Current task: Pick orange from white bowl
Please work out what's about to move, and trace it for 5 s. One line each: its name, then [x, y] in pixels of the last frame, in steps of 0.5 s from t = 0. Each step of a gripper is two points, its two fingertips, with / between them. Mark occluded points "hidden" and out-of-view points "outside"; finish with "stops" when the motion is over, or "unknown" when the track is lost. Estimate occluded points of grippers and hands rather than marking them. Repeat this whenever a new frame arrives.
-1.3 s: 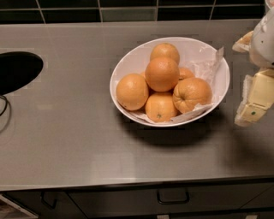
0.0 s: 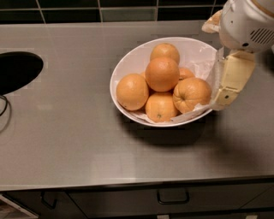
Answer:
robot gripper with cream fingers: [216, 106]/[204, 29] [209, 105]/[197, 28] [198, 102]/[187, 29] [185, 99]/[176, 32] [178, 98]/[170, 36] [173, 97]/[166, 39] [170, 95]/[165, 42] [167, 92]/[163, 44] [166, 92]/[162, 46] [164, 87]/[161, 53] [164, 86]/[161, 55]

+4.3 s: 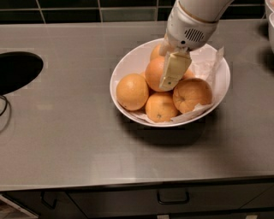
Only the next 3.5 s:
orange: [162, 74] [162, 74] [162, 74] [162, 74] [162, 74] [162, 73] [164, 71] [166, 68]
robot gripper with cream fingers: [164, 88]/[161, 53] [164, 86]/[161, 55] [164, 86]/[161, 56] [162, 89]/[161, 57] [161, 91]/[161, 57] [162, 92]/[163, 56] [164, 90]/[164, 53] [165, 88]/[166, 49]

